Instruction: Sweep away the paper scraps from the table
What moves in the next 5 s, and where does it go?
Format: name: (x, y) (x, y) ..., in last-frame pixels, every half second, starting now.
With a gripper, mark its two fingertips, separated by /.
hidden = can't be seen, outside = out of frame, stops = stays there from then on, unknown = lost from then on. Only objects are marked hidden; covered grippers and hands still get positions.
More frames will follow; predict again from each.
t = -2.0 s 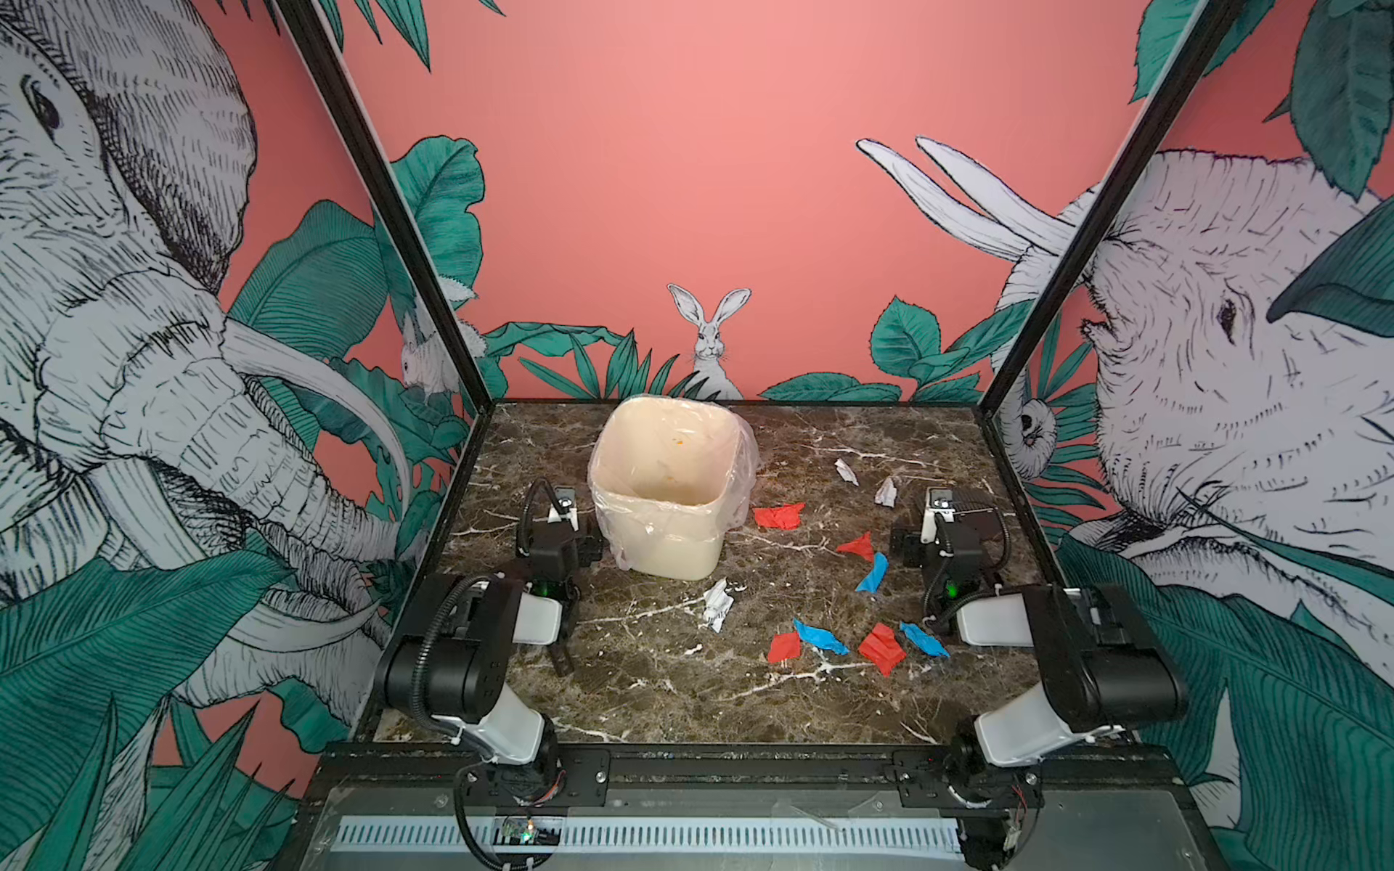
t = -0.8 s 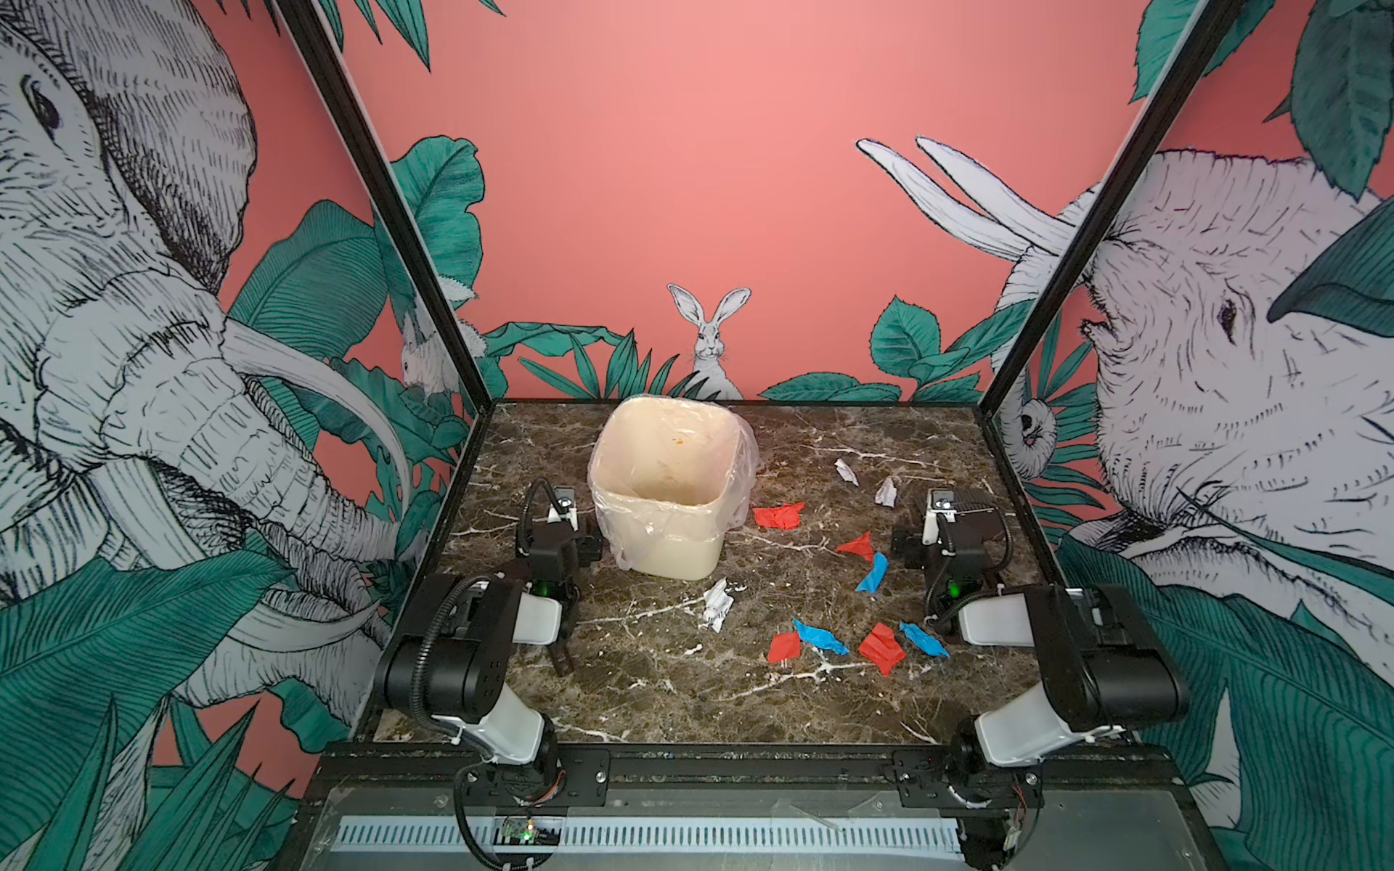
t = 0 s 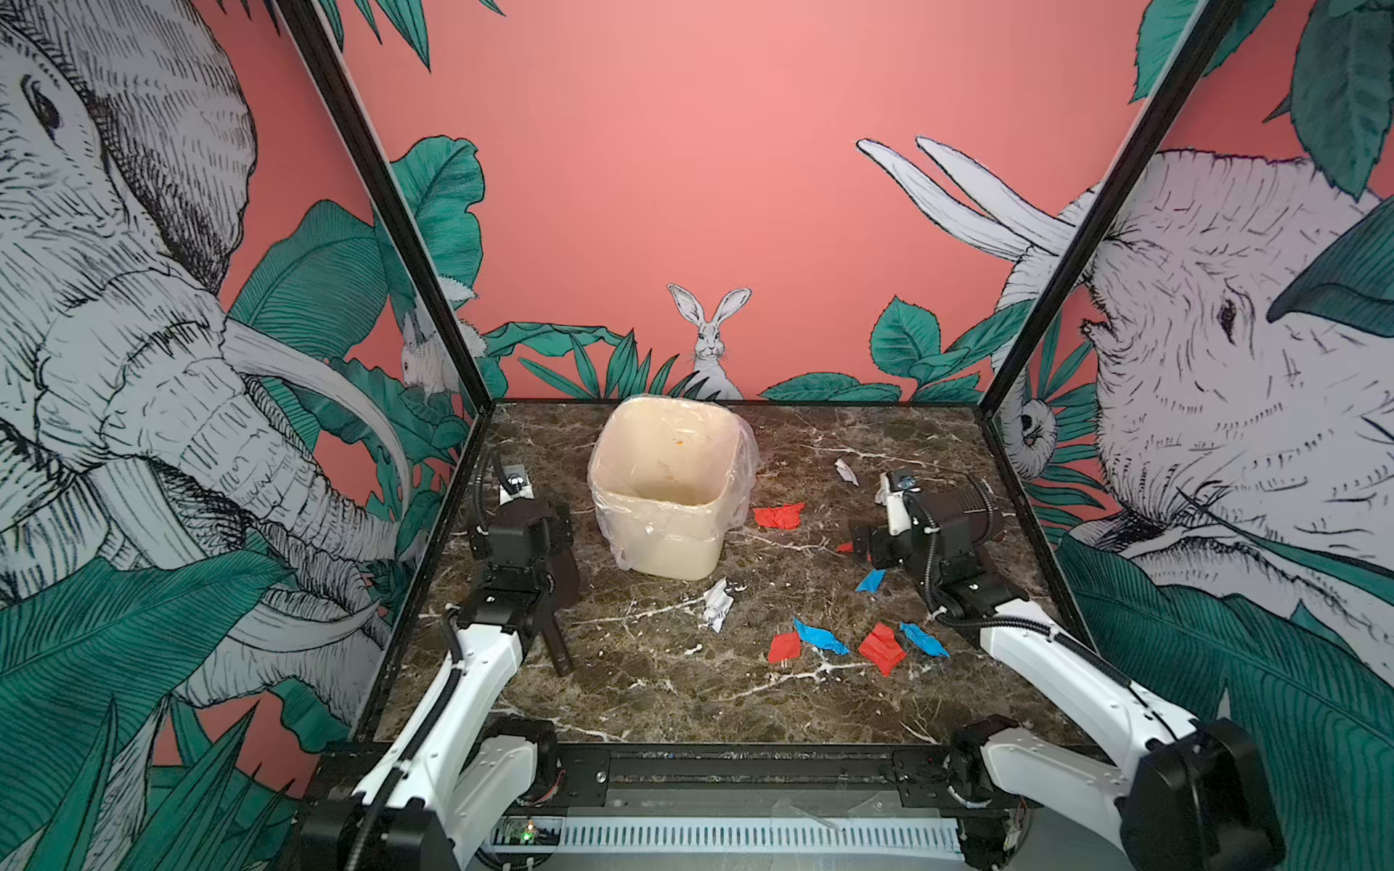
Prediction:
cream bin with plastic liner: (671, 486) (671, 486) (668, 485) (657, 478) (637, 459) (629, 444) (625, 435) stops
left gripper: (488, 531)/(553, 531) (477, 557)/(544, 557) (482, 566)/(550, 566) (489, 569)/(556, 569) (490, 571)/(558, 571) (491, 571)/(559, 571) (494, 572)/(561, 572) (526, 576)/(590, 582) (573, 584)/(629, 596) (592, 585)/(645, 600) (599, 587)/(652, 602)
right gripper: (858, 549)/(913, 536) (752, 603)/(788, 575) (714, 572)/(751, 551) (679, 536)/(716, 521) (664, 506)/(700, 492) (663, 487)/(698, 474) (661, 480)/(696, 468) (715, 498)/(748, 484) (869, 511)/(909, 498) (965, 542)/(1009, 532) (973, 563)/(1012, 553)

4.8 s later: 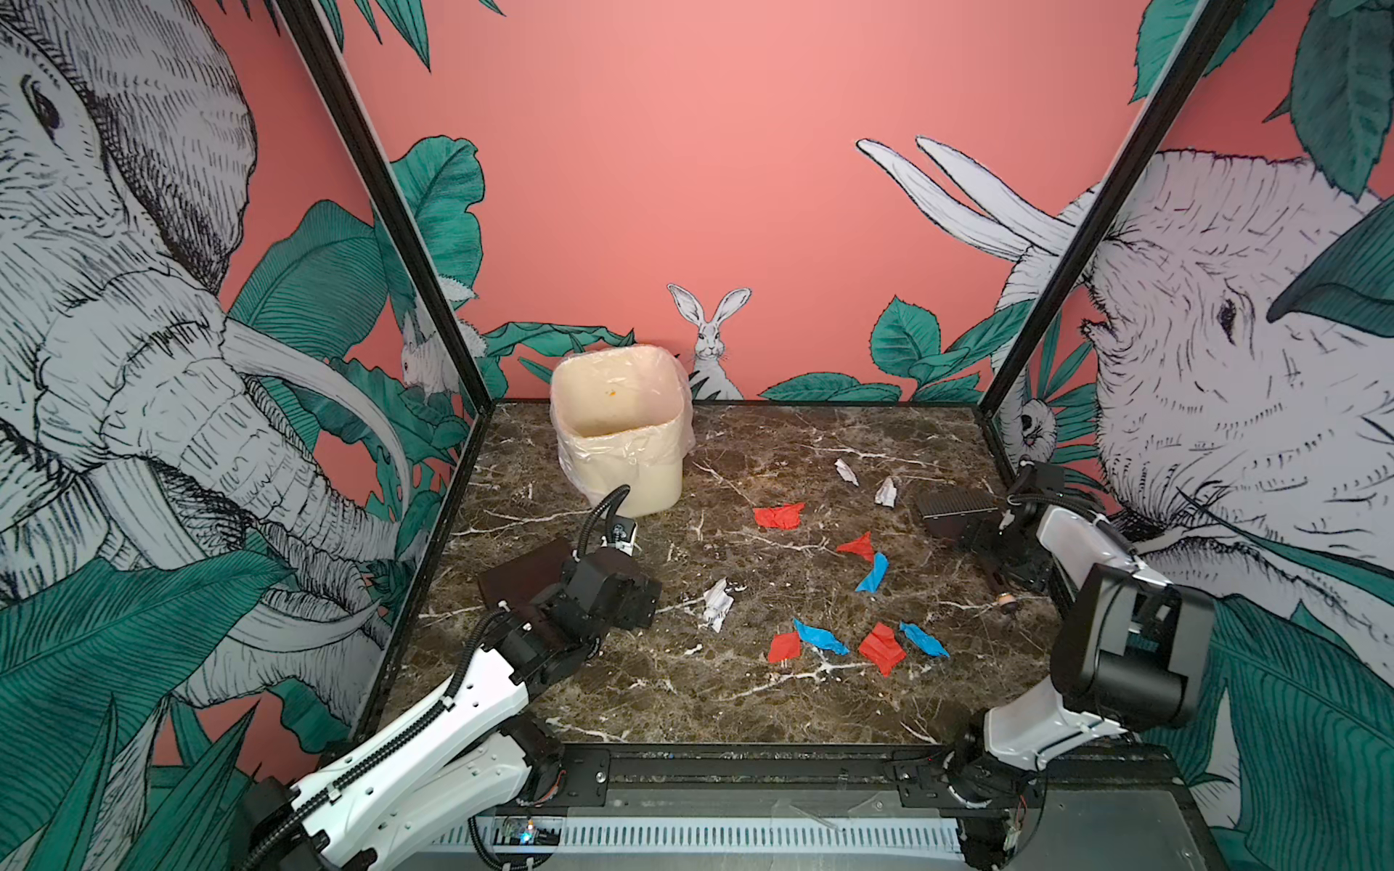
dark brown hand brush: (963, 527) (963, 527) (954, 525) (951, 523) (950, 523) (950, 523) (923, 510) (877, 489) (832, 468) (818, 455) (809, 453)
left gripper: (597, 586)/(651, 601) (601, 588)/(654, 603) (603, 592)/(656, 608) (608, 594)/(659, 609) (611, 594)/(660, 610) (615, 594)/(663, 610) (653, 573)/(695, 586) (715, 536)/(747, 546) (776, 499)/(798, 507) (784, 462)/(805, 471) (779, 466)/(799, 475)
right gripper: (974, 560)/(1015, 549) (971, 566)/(1008, 557) (952, 566)/(985, 562) (949, 563)/(971, 562) (948, 562)/(965, 562) (948, 562)/(965, 562) (925, 558)/(942, 557) (886, 551)/(904, 548) (848, 544)/(866, 540) (836, 540)/(853, 536) (832, 543)/(849, 537)

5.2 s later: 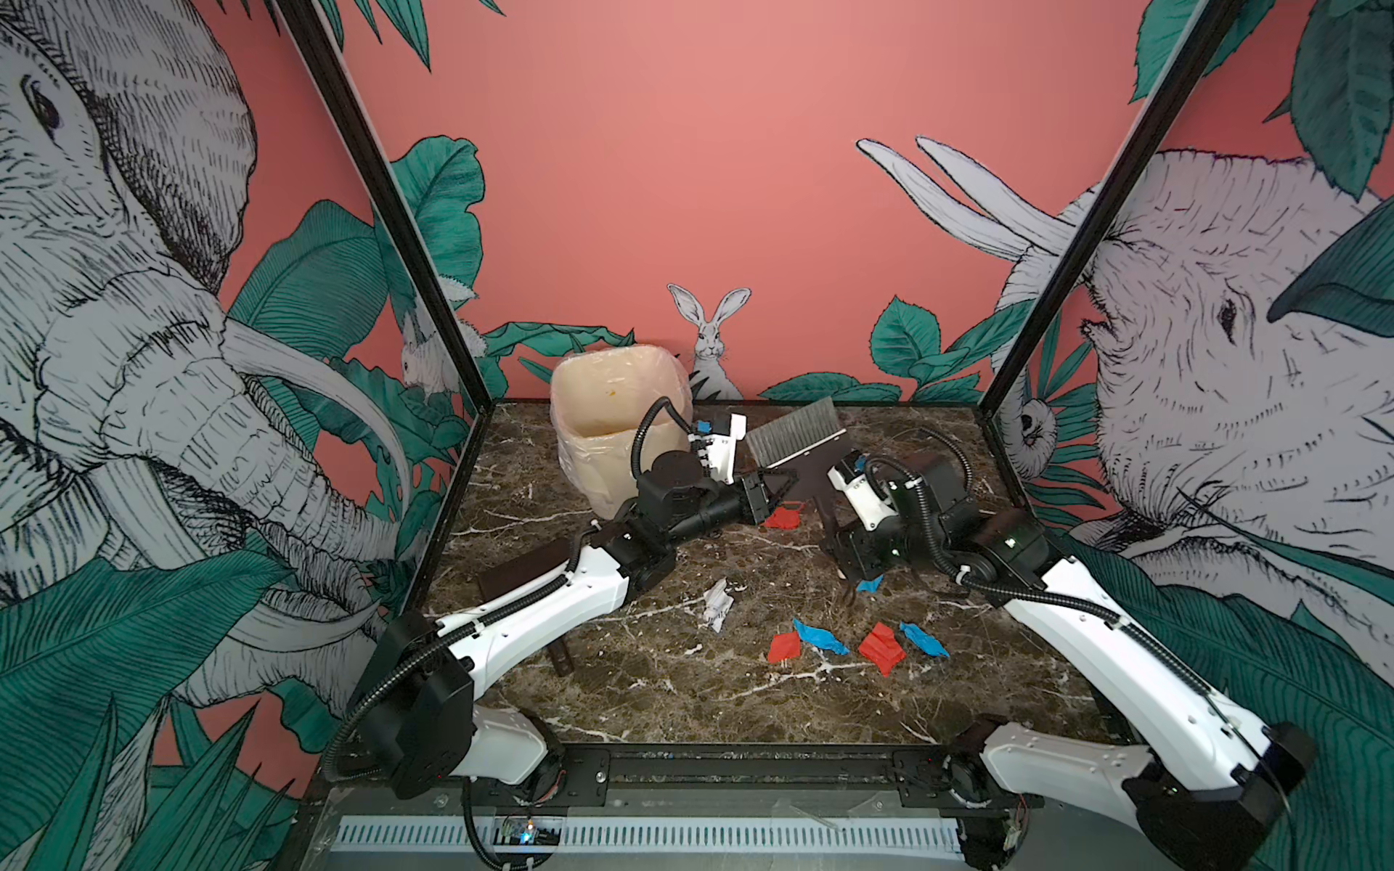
dark brown hand brush: (806, 453) (777, 418) (769, 387) (769, 384) (769, 381) (769, 381) (769, 381) (804, 376) (828, 390) (832, 433) (839, 453)
left gripper: (778, 468)/(797, 477) (755, 438)/(773, 442) (754, 411)/(771, 416) (754, 407)/(771, 411) (754, 403)/(771, 407) (752, 401)/(769, 407) (752, 403)/(769, 407) (719, 447)/(742, 452) (651, 507)/(680, 516) (566, 597)/(601, 610) (542, 610)/(586, 612)
right gripper: (830, 544)/(847, 538) (838, 500)/(851, 489) (839, 460)/(850, 449) (843, 455)/(853, 444) (843, 453)/(854, 442) (841, 453)/(852, 442) (841, 453)/(852, 442) (873, 444)/(884, 433) (893, 442)/(904, 431) (891, 475)/(900, 464) (893, 490)/(900, 479)

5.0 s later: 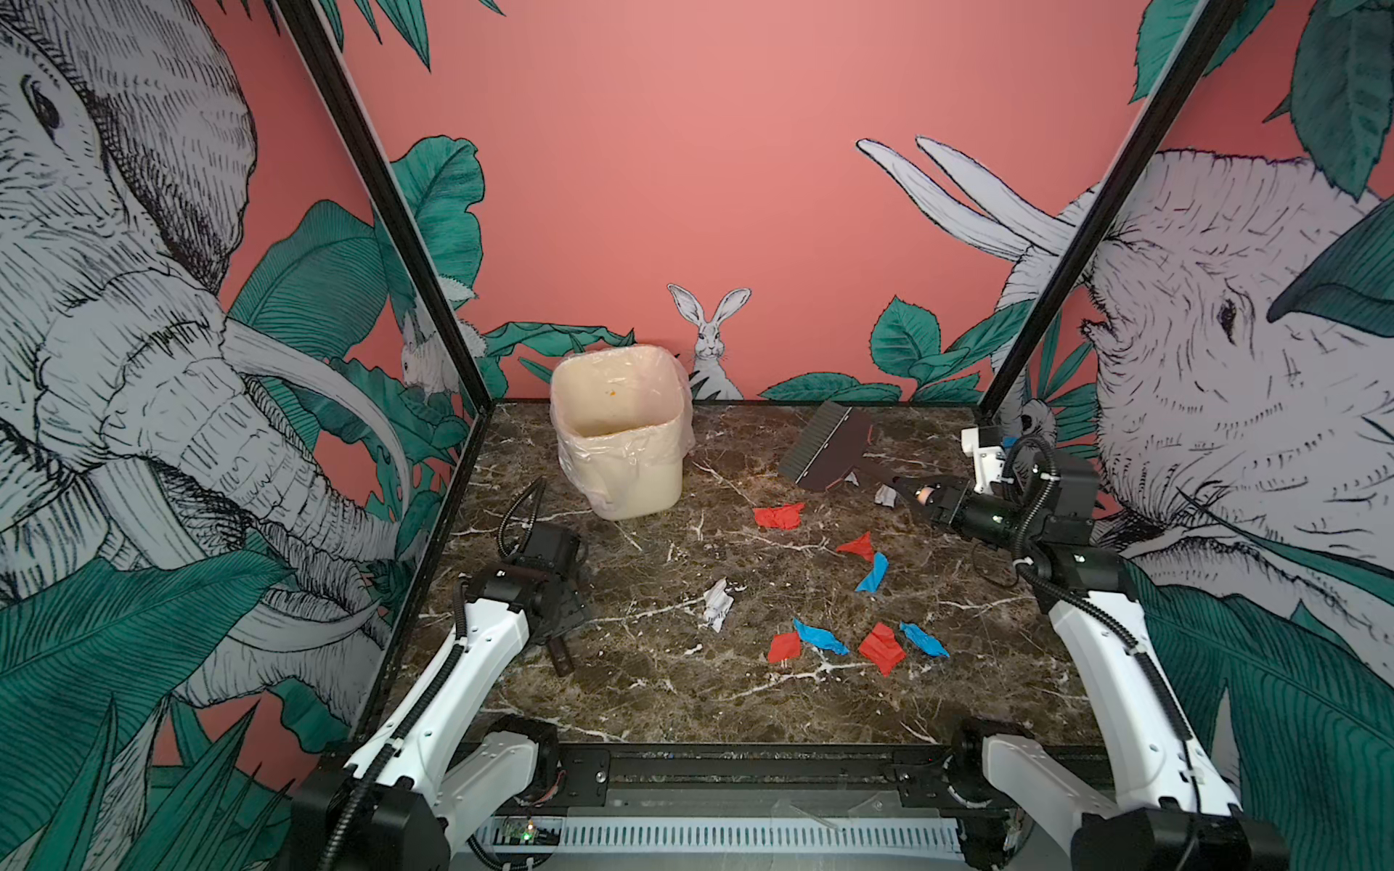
dark brown hand brush: (839, 453) (839, 453) (839, 452) (839, 451) (839, 451) (839, 451) (839, 451) (839, 452) (840, 462) (848, 483) (850, 505)
dark brown dustpan: (536, 592) (536, 592) (536, 592) (536, 592) (536, 592) (535, 592) (534, 592) (534, 591) (544, 585) (583, 578) (631, 608)
left gripper: (542, 610)/(586, 612) (535, 626)/(582, 623) (531, 636)/(579, 629) (531, 641)/(579, 634) (533, 647)/(576, 639) (540, 646)/(569, 641) (547, 645)/(564, 642) (548, 644)/(565, 642) (556, 641)/(574, 639) (580, 641)/(597, 641) (599, 666)/(615, 672)

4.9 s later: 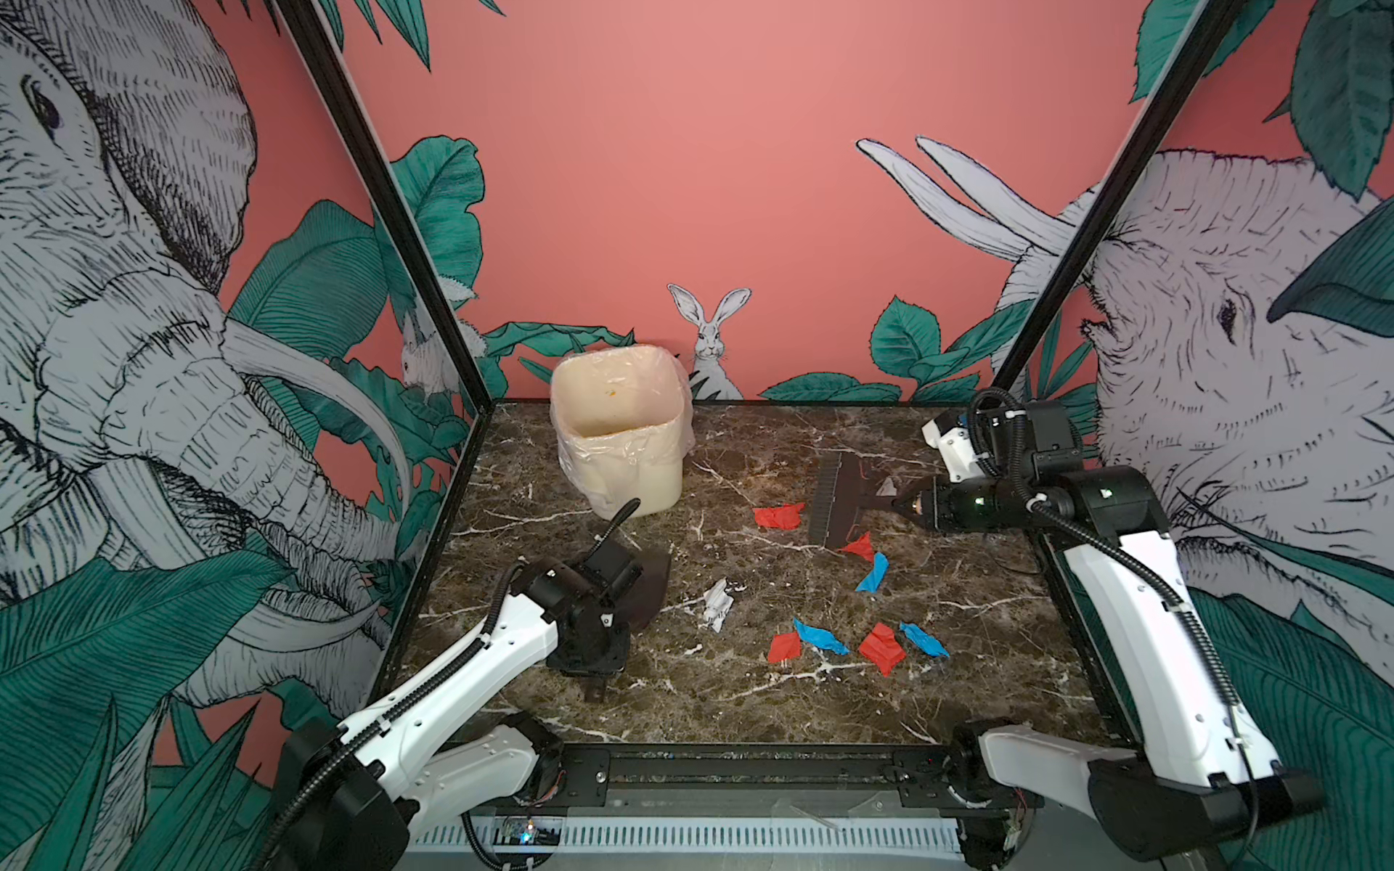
dark brown hand brush: (850, 499) (853, 531) (842, 599) (839, 630) (839, 643) (835, 652) (831, 658) (833, 631) (839, 608) stops
dark brown dustpan: (616, 599) (687, 646) (715, 682) (726, 700) (732, 705) (735, 706) (736, 707) (736, 708) (736, 708) (731, 709) (723, 710)
left gripper: (590, 660)/(608, 664) (632, 691)/(644, 702) (651, 707)/(660, 722) (657, 717)/(666, 732) (661, 720)/(670, 735) (663, 721)/(672, 736) (664, 721)/(673, 736) (664, 721)/(673, 736) (663, 721)/(672, 736) (657, 722)/(666, 738) (649, 726)/(658, 741)
right gripper: (895, 510)/(897, 496) (895, 533)/(894, 520) (880, 587)/(872, 575) (869, 609)/(858, 600) (862, 622)/(851, 613) (858, 628)/(847, 620) (855, 633)/(844, 624) (858, 612)/(847, 603) (860, 593)/(850, 585) stops

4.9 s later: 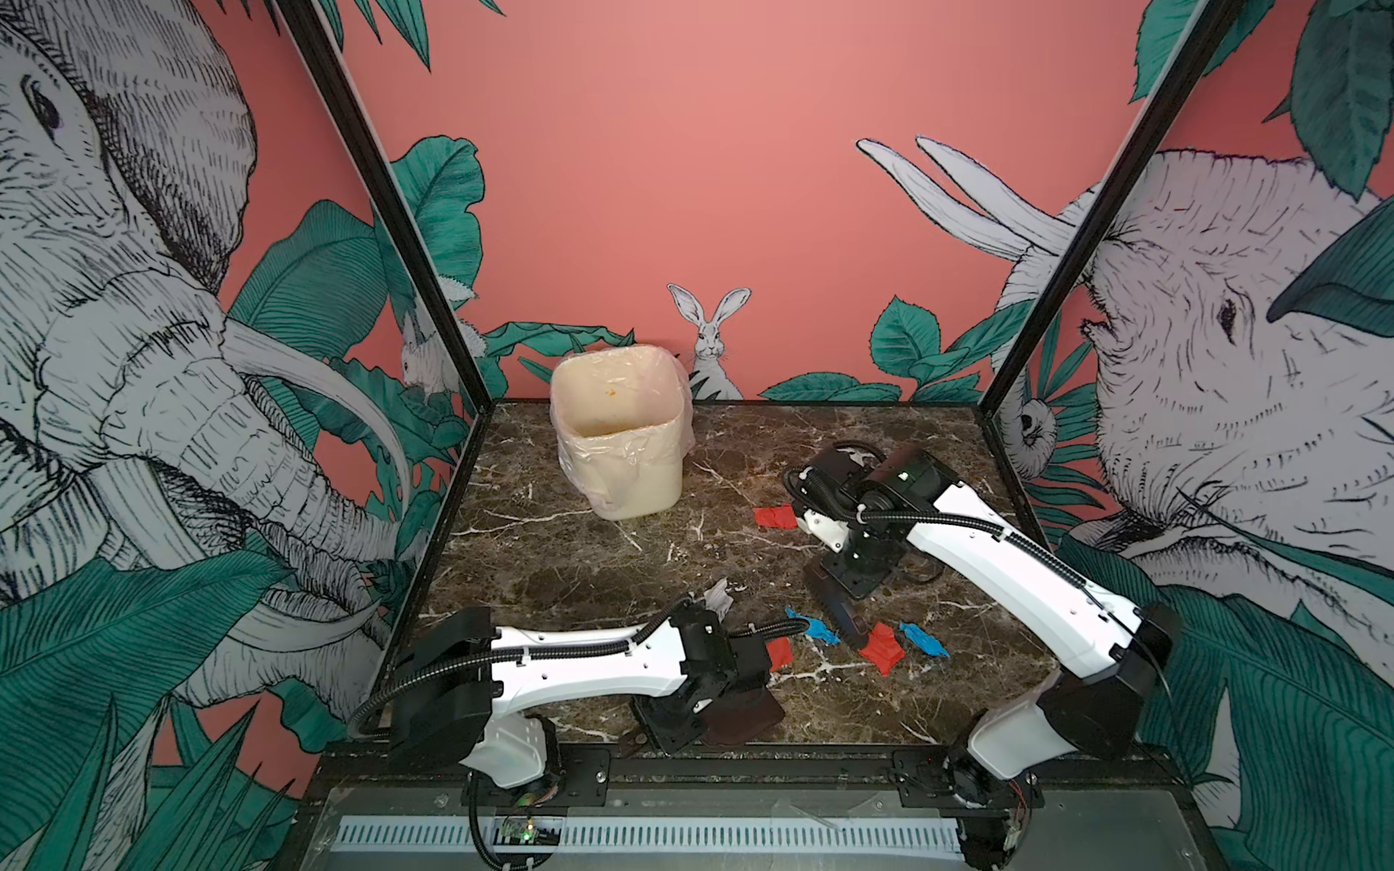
dark brown hand brush: (843, 599) (830, 605) (824, 612) (800, 630) (803, 626) (795, 636) (783, 620) (791, 586) (844, 538) (853, 527) (839, 536)
dark brown dustpan: (723, 710) (723, 710) (723, 710) (723, 710) (723, 710) (723, 710) (728, 692) (738, 666) (741, 592) (740, 532) (717, 461)
red paper scrap: (780, 653) (778, 655) (776, 657) (764, 677) (762, 690) (767, 690) hidden hidden (745, 568) (742, 537) (718, 469)
blue paper scrap: (812, 629) (808, 629) (799, 634) (777, 659) (764, 674) (764, 673) hidden (712, 614) (709, 552) (697, 493) (693, 438)
left gripper: (649, 725)/(658, 740) (649, 727)/(658, 743) (649, 727)/(658, 743) (649, 727)/(658, 743) (649, 727)/(658, 743) (649, 727)/(658, 743) (654, 717)/(664, 731) (664, 701)/(675, 714) (674, 645)/(686, 657) (677, 591)/(690, 602) (660, 526)/(673, 536)
right gripper: (860, 586)/(850, 577) (850, 592)/(839, 584) (843, 597)/(832, 588) (825, 612)/(814, 603) (826, 609)/(815, 600) (815, 616)/(804, 608) (816, 603)/(808, 592) (836, 573)/(830, 560) (892, 532)/(890, 519) (904, 524)/(904, 511) (891, 532)/(891, 519)

